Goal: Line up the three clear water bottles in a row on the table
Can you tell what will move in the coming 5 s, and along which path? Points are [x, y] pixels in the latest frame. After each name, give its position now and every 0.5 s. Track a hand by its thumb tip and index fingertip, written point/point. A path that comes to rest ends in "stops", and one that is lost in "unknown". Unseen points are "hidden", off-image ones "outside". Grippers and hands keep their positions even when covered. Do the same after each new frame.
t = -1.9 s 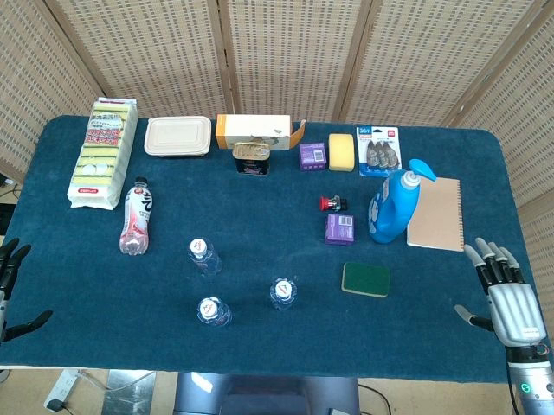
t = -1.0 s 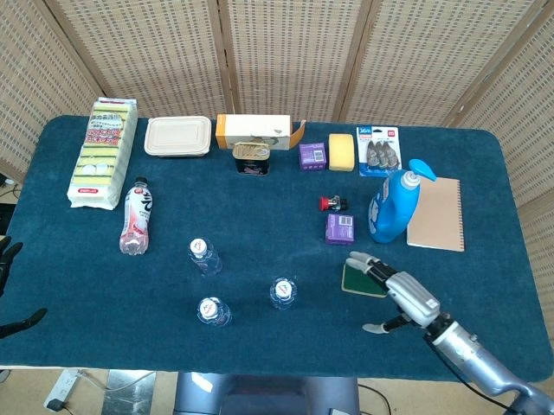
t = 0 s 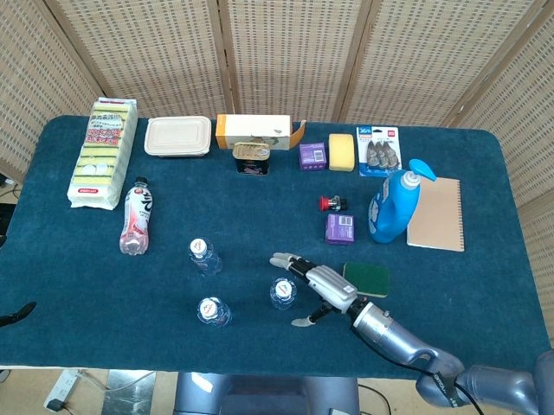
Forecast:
clear water bottle with white cap: [283, 293] [283, 293] [282, 292] [290, 276] [315, 266] [328, 267] [334, 269] stops
left robot hand: [35, 303]/[5, 238] [35, 303]/[4, 237] [34, 303]/[4, 237] [36, 304]/[6, 238] [36, 305]/[8, 238] [38, 306]/[9, 239] [37, 307]/[9, 240] [46, 312]/[23, 244] [74, 333]/[68, 264] [113, 350]/[119, 279] [153, 350]/[164, 281]
right robot hand: [293, 322]/[270, 260] [276, 316]/[257, 257] [268, 310]/[261, 282] [271, 288]/[270, 271] [297, 276]/[297, 260] [311, 277]/[308, 256] [320, 280]/[312, 234] [359, 289]/[354, 227] [410, 307]/[412, 241] [441, 315]/[450, 250] [456, 310]/[472, 246]

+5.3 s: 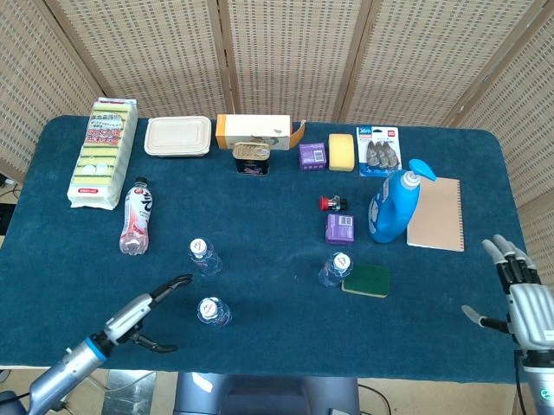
clear water bottle with white cap: [214, 312] [214, 312] [216, 310] [229, 301] [263, 271] [289, 265] [296, 269] stops
left robot hand: [177, 348]/[191, 280] [207, 340]/[220, 282] [224, 326]/[231, 302] [240, 316]/[244, 294] [274, 287]/[277, 264] [299, 279]/[301, 255] [304, 283]/[308, 257] [304, 283]/[311, 238] [294, 278]/[305, 210] [239, 264]/[247, 181] [173, 267]/[172, 189]
right robot hand: [463, 307]/[484, 242] [473, 304]/[498, 240] [474, 304]/[501, 240] [474, 305]/[502, 240] [472, 304]/[499, 240] [472, 303]/[498, 237] [472, 301]/[500, 236] [472, 301]/[499, 236] [470, 302]/[497, 237] [468, 303]/[493, 238] [466, 304]/[490, 238]

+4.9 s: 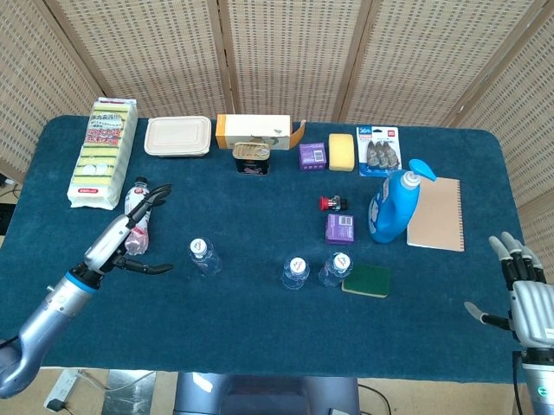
clear water bottle with white cap: [204, 257] [204, 257] [204, 257] [205, 260] [215, 267] [231, 273] [247, 279] [249, 275] [250, 274] [246, 275] [240, 273]
left robot hand: [172, 266]/[171, 186] [177, 270]/[172, 202] [204, 274]/[200, 214] [219, 277]/[219, 243] [230, 281]/[230, 260] [245, 287]/[244, 264] [258, 293]/[256, 266] [261, 287]/[258, 262] [261, 287]/[262, 258] [259, 289]/[268, 246] [252, 290]/[260, 238]
right robot hand: [466, 303]/[490, 238] [465, 304]/[488, 238] [461, 306]/[484, 241] [459, 307]/[480, 242] [457, 309]/[476, 243] [454, 309]/[472, 244] stops

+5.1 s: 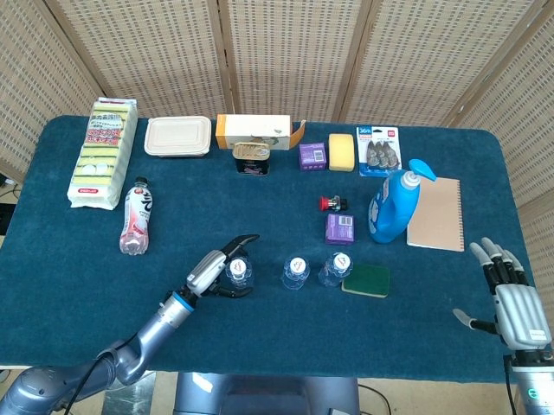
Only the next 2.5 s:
left robot hand: [251, 290]/[259, 236] [241, 291]/[246, 232] [224, 293]/[229, 232] [176, 289]/[176, 227] [99, 284]/[87, 220] [71, 299]/[52, 234]

